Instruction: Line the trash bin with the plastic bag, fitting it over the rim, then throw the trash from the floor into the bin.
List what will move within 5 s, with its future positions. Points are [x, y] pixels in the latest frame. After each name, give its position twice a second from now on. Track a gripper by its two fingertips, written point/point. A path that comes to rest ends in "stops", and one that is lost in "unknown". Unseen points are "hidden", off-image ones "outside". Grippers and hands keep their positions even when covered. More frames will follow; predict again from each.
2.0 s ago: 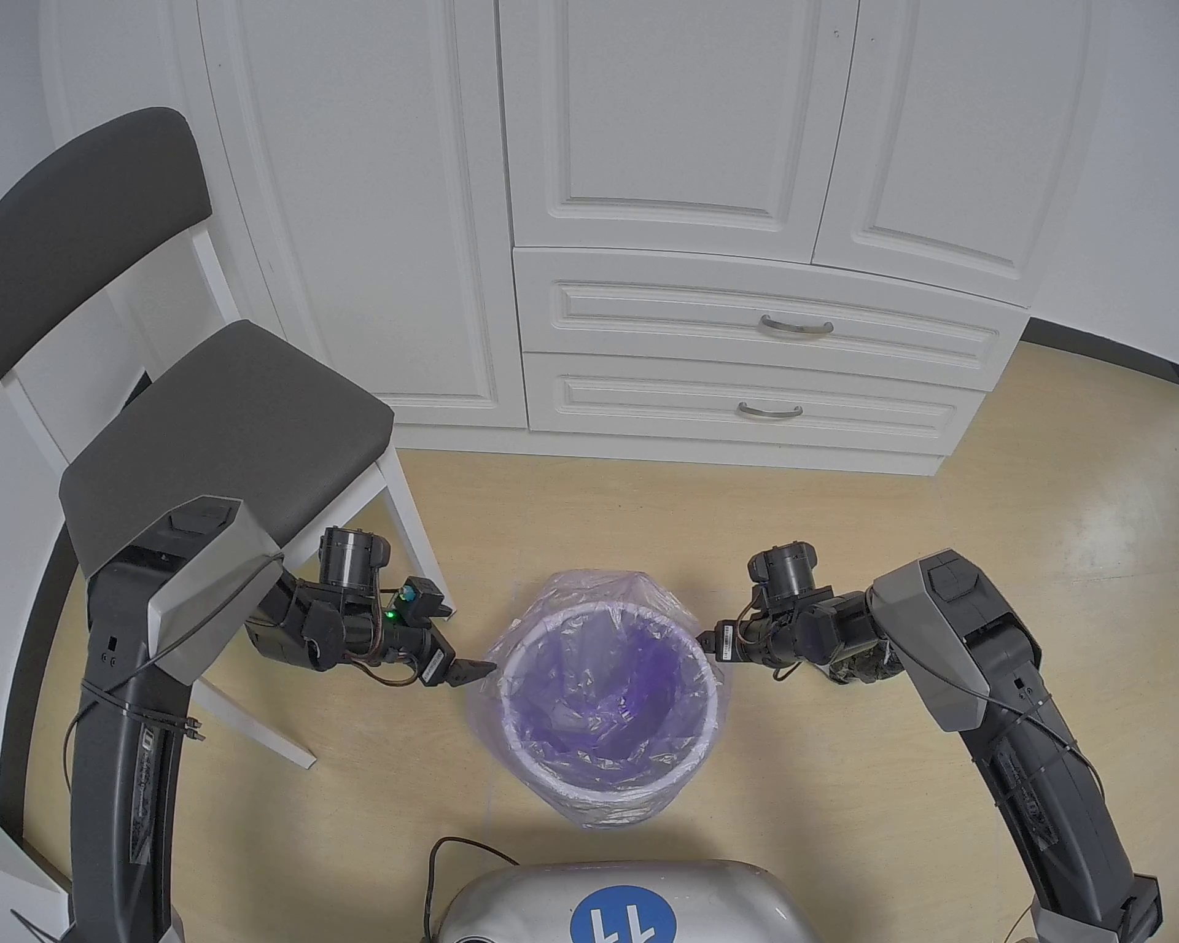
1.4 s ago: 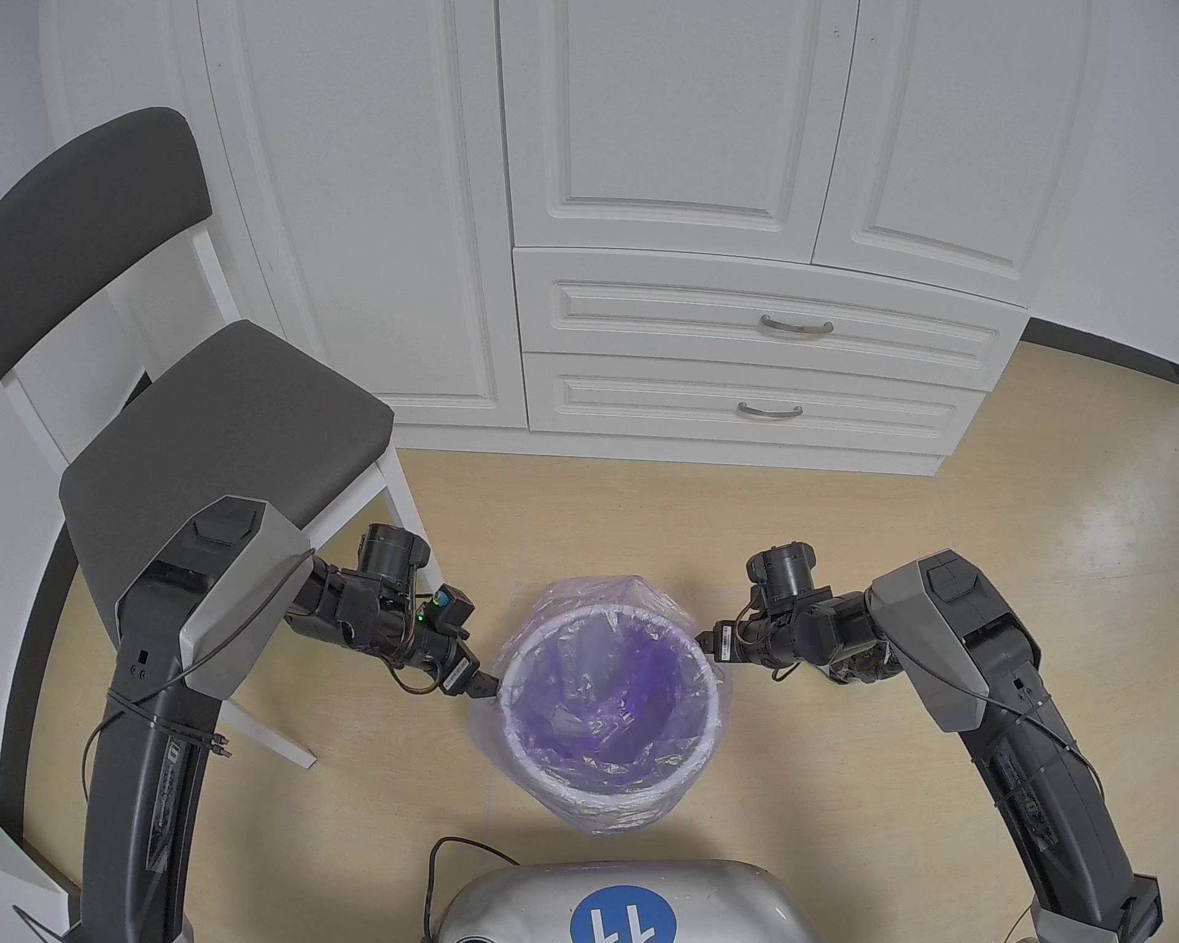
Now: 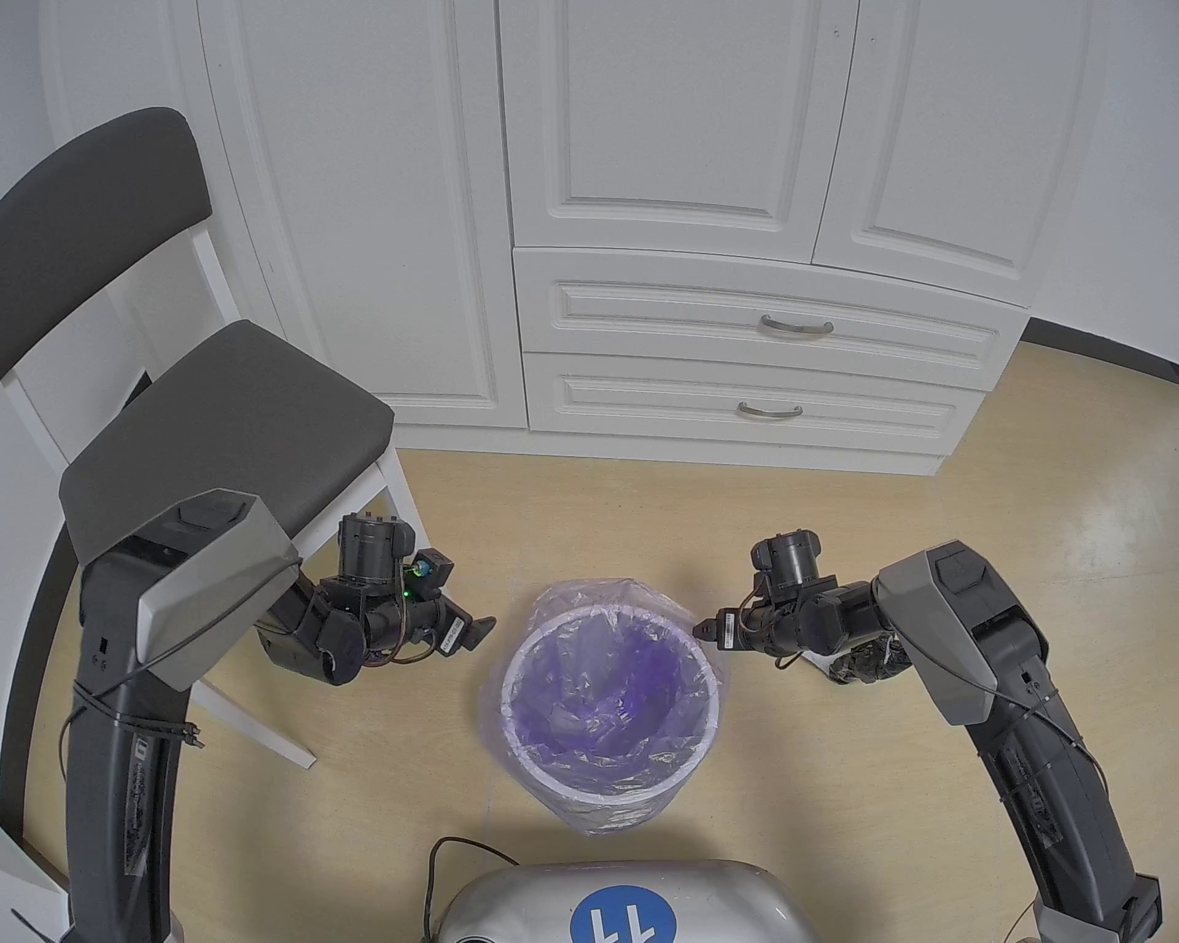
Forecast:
robot's left gripper: [428, 572]/[489, 618] [443, 533]/[518, 577] [437, 513]/[522, 557] [421, 485]/[513, 528] [433, 461]/[531, 505] [445, 458]/[547, 501] [436, 488]/[539, 532] [403, 523]/[510, 560] [313, 488]/[433, 520] [272, 469]/[392, 499] [247, 460]/[364, 485]
robot's right gripper: [699, 633]/[761, 634] [716, 619]/[781, 600] [731, 611]/[792, 593] [703, 641]/[763, 632] [666, 617]/[727, 616] [663, 605]/[723, 605] [696, 571]/[764, 573] [789, 569]/[868, 558] [906, 580]/[985, 572] [910, 613]/[979, 618] [862, 617]/[922, 628]

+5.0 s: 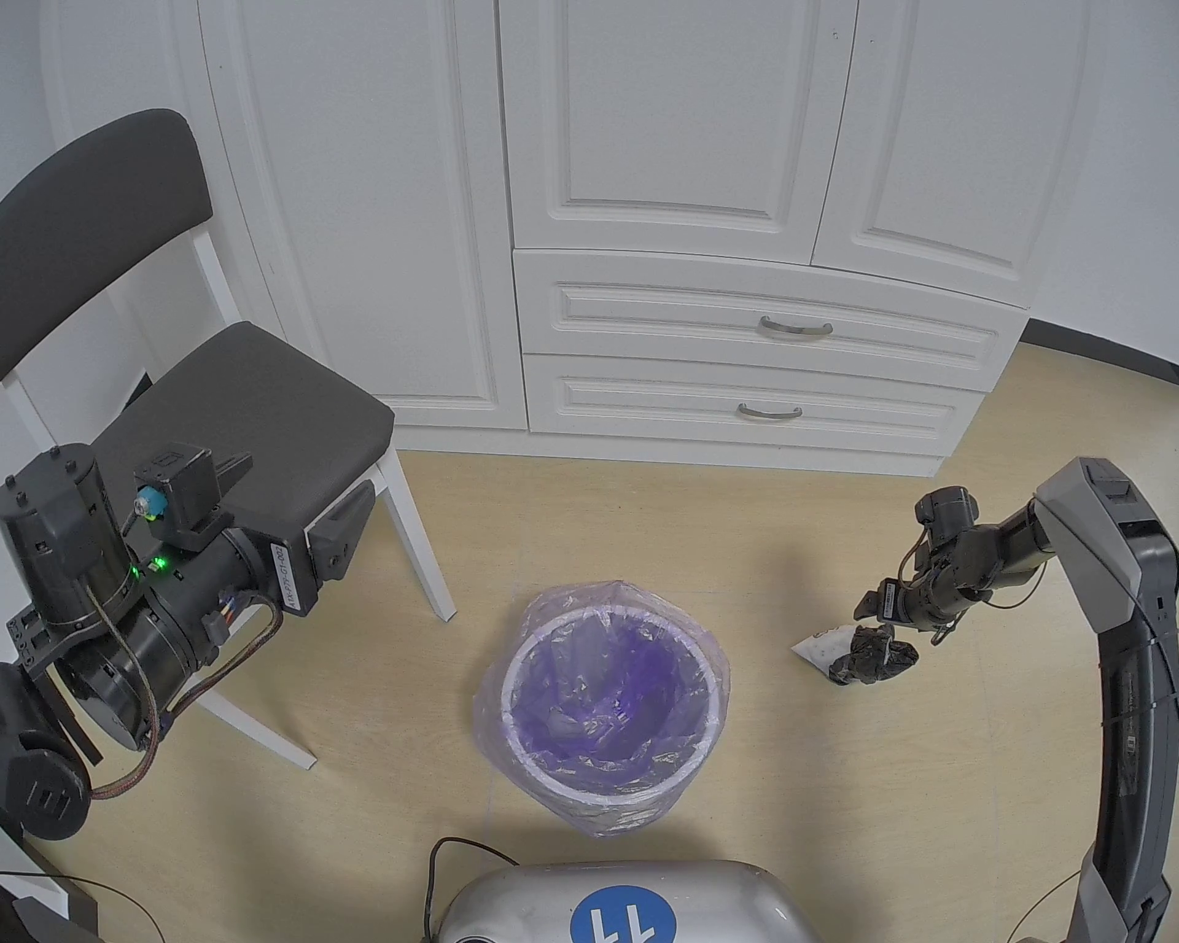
crumpled black and white trash: [857, 654] [857, 654] [857, 654] [857, 654] [848, 661] [859, 647] [875, 610] [890, 542] [890, 479] [832, 493] [768, 552]
robot's left gripper: [247, 460]/[364, 485] [236, 465]/[347, 488] [241, 474]/[352, 499] [244, 479]/[354, 505] [242, 487]/[353, 514] [238, 485]/[349, 514] [195, 447]/[310, 478] [154, 417]/[268, 441] [128, 398]/[241, 417] [114, 388]/[226, 409] [81, 359]/[190, 374]
robot's right gripper: [862, 617]/[922, 628] [855, 621]/[911, 633] [845, 644]/[901, 649] [844, 656]/[900, 658] [871, 665]/[876, 665] [881, 661]/[885, 661] [907, 627]/[911, 626] [952, 542]/[957, 539] [960, 499]/[965, 495] [918, 500]/[924, 494] [840, 581]/[846, 572]

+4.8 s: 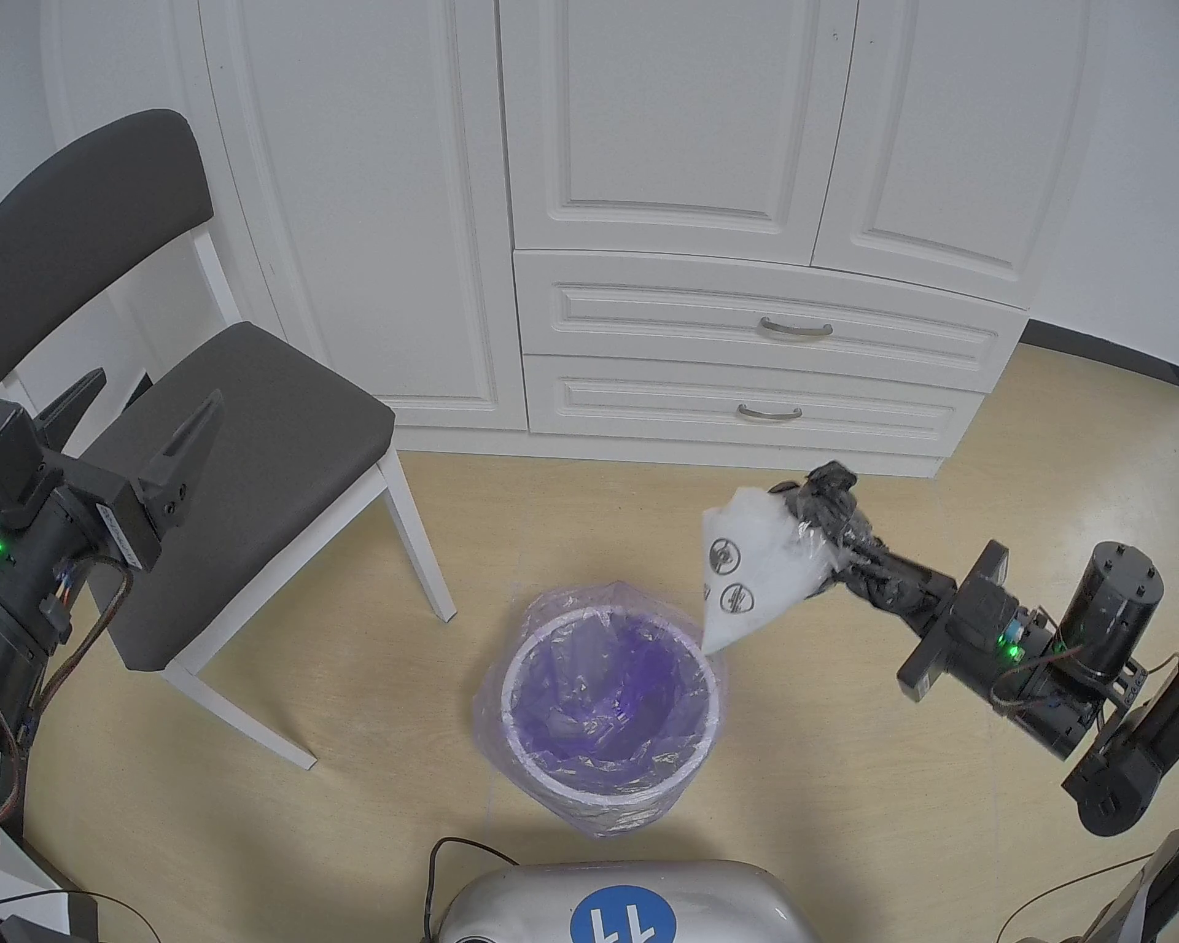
crumpled black and white trash: [774, 551] [758, 555] [750, 575] [706, 565] [680, 569] [651, 600] [627, 630] [608, 666] [600, 670] stops
robot's left gripper: [101, 377]/[213, 397] [46, 332]/[148, 340] [24, 324]/[119, 337] outside/[96, 333] outside/[80, 315] outside/[71, 332] outside/[50, 376] [5, 365]/[90, 370] [10, 349]/[93, 349] stops
robot's right gripper: [869, 565]/[875, 557] [798, 589]/[803, 580] [817, 569]/[820, 561] [769, 544]/[770, 535] [733, 543]/[734, 535] [703, 578]/[703, 570] [669, 604]/[669, 596] [655, 646]/[654, 639] [647, 691]/[647, 684] [633, 665]/[633, 659] [635, 652]/[635, 645]

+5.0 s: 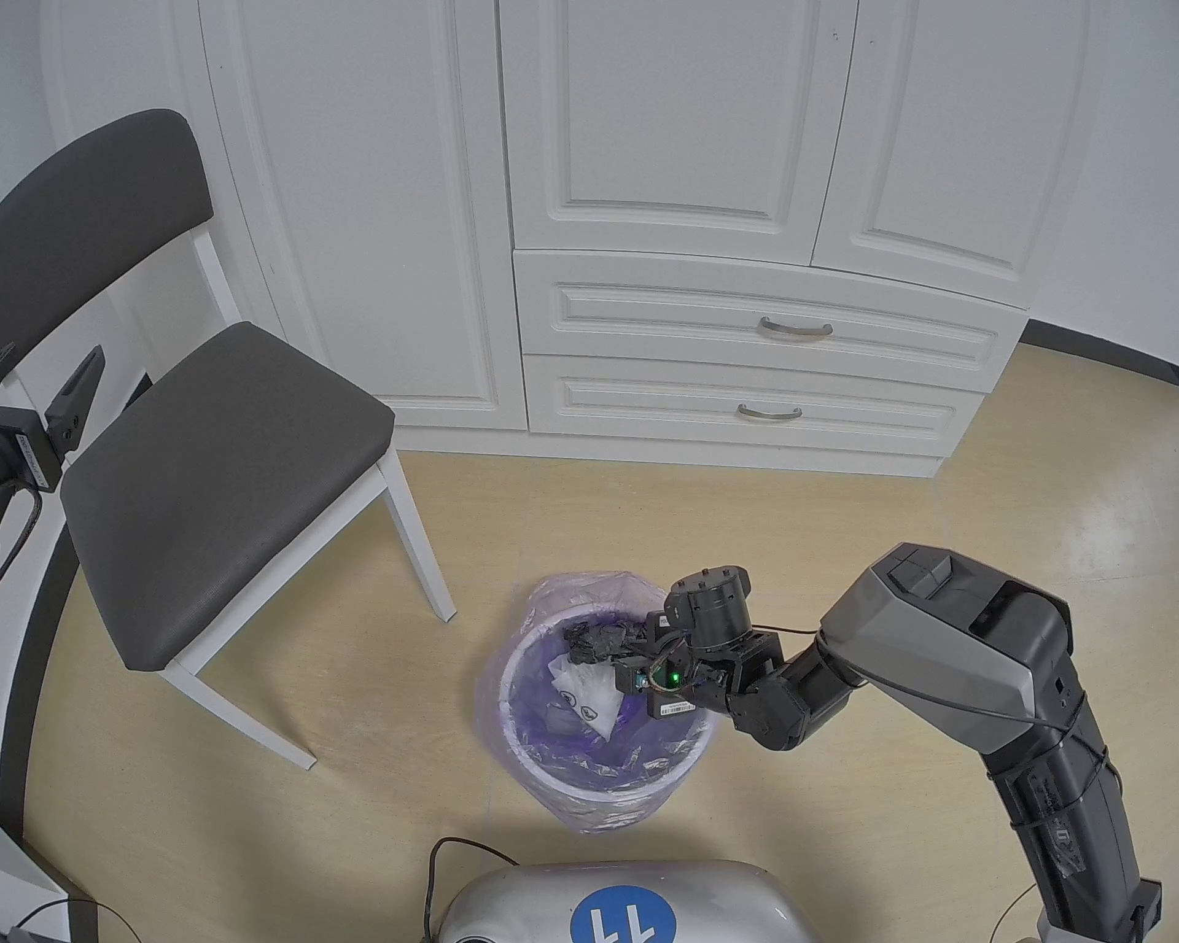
crumpled black and white trash: [595, 676] [619, 707] [606, 693] [600, 689] [594, 693] [594, 697] stops
robot's left gripper: [11, 352]/[93, 352] [12, 353]/[95, 355] [12, 353]/[95, 354] [15, 355]/[98, 357] [17, 357]/[101, 361] [18, 357]/[102, 361] [25, 355]/[110, 360] [23, 354]/[108, 360] [18, 354]/[102, 360] [12, 362]/[99, 374] [61, 375]/[154, 402]
robot's right gripper: [635, 652]/[635, 645] [659, 685]/[659, 679] [645, 669]/[645, 663] [639, 668]/[639, 662] [630, 688]/[627, 631] [615, 682]/[612, 602] [596, 664]/[594, 579] [589, 651]/[587, 560] [600, 600]/[606, 501] [800, 512]/[855, 431] [926, 439]/[1002, 436]

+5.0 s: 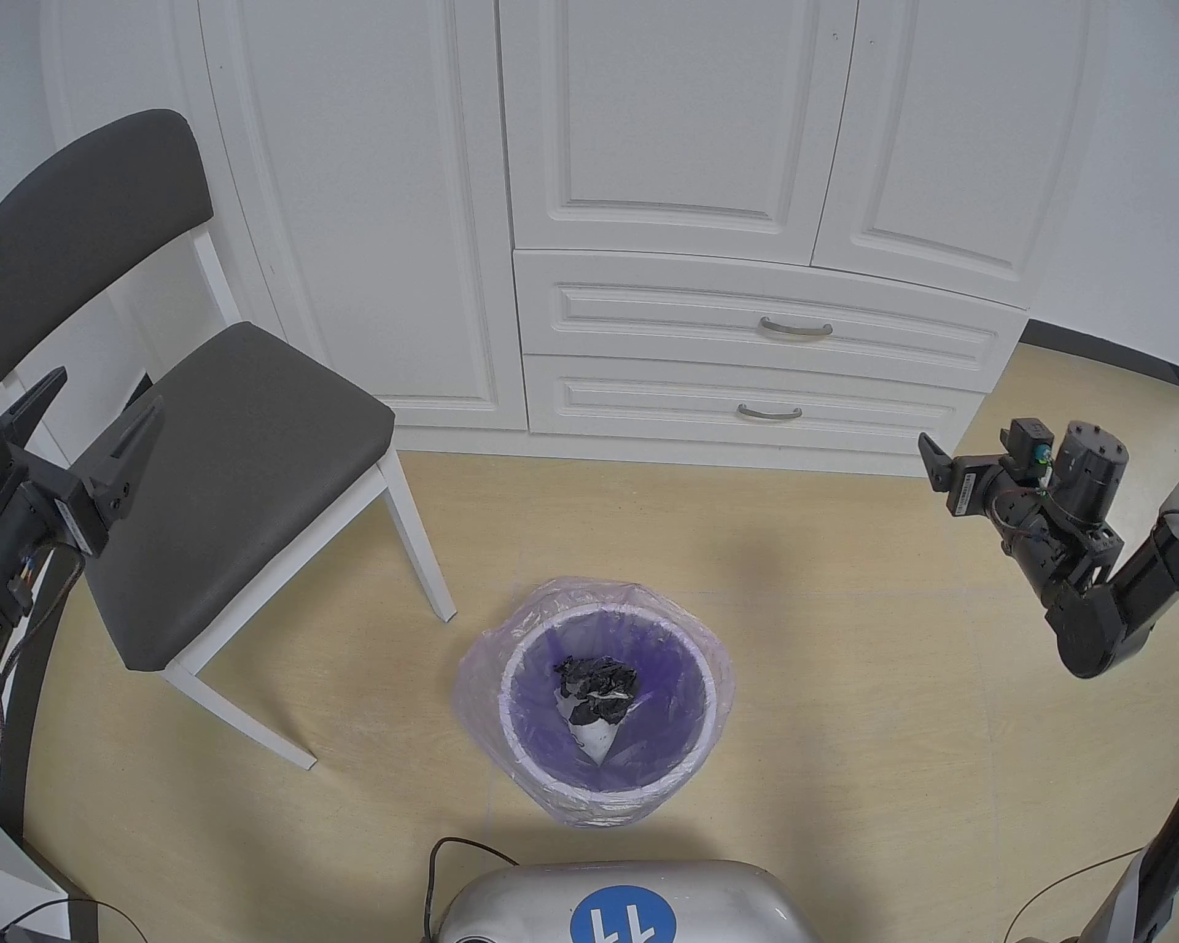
robot's left gripper: [61, 375]/[154, 402] [76, 375]/[171, 404] outside/[64, 339] outside outside outside outside/[51, 773] [34, 783]/[115, 817] [16, 777]/[95, 802] [49, 788]/[135, 832] [57, 792]/[144, 840]
robot's right gripper: [926, 439]/[1002, 436] [984, 486]/[1057, 496] [1145, 435]/outside outside outside outside outside outside [1154, 747]/outside [1118, 781]/[1178, 743] [1099, 802]/[1161, 760]

